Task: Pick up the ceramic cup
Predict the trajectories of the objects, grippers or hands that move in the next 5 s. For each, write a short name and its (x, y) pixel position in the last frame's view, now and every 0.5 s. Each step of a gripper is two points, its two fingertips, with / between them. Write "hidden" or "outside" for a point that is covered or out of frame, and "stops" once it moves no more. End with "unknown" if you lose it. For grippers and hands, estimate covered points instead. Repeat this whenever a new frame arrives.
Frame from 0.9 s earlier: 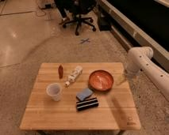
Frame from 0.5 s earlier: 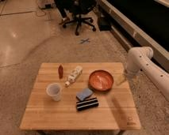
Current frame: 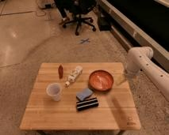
robot's right gripper: (131, 82)/(116, 85) (131, 82)/(116, 85) (131, 82)/(116, 85) (125, 77)/(110, 80) (111, 69)/(97, 73) (94, 69)/(79, 77) (77, 73)/(63, 85) (76, 73)/(62, 86) (72, 72)/(59, 84) (67, 74)/(54, 85) (65, 78)/(53, 90)

